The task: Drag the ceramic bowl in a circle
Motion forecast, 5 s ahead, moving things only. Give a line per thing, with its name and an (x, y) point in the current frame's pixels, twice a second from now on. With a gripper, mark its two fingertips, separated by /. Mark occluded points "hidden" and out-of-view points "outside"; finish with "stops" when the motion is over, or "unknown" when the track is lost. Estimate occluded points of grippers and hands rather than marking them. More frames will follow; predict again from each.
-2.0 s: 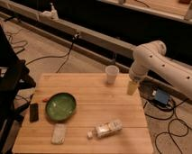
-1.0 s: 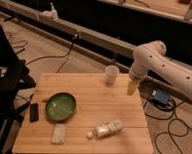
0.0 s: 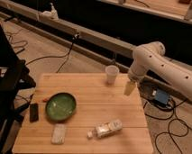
green ceramic bowl: (61, 107) (61, 107) (61, 107) (61, 107) (61, 107) (61, 107) (61, 107) (61, 107) (61, 107) (67, 107) (73, 107)
robot's right gripper: (127, 94)/(131, 77) (113, 93)/(125, 81) (110, 93)/(123, 83) (94, 98)/(108, 89) (80, 98)/(94, 88) (71, 100)/(85, 90) (71, 100)/(86, 90) (69, 101)/(84, 94) (70, 103)/(81, 98) (78, 103)/(80, 102) (85, 101)/(86, 101)

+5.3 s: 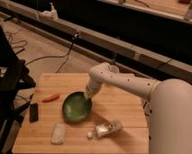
green ceramic bowl: (77, 107) (76, 110) (75, 112) (73, 111) (69, 104) (67, 110) (73, 108) (68, 110) (59, 115) (74, 107) (66, 102)
off-white rectangular sponge: (59, 134) (58, 136) (58, 138) (57, 140) (57, 140) (57, 140) (57, 140) (57, 141) stops
robot's right gripper: (88, 98)/(89, 98) (82, 93)/(83, 93) (76, 103)/(77, 102) (90, 100)/(90, 99) (82, 92)/(83, 92) (72, 100)/(73, 99) (85, 98)/(86, 97) (75, 93)/(76, 92) (69, 101)/(69, 101) (83, 96)/(84, 95) (74, 91)/(75, 90)

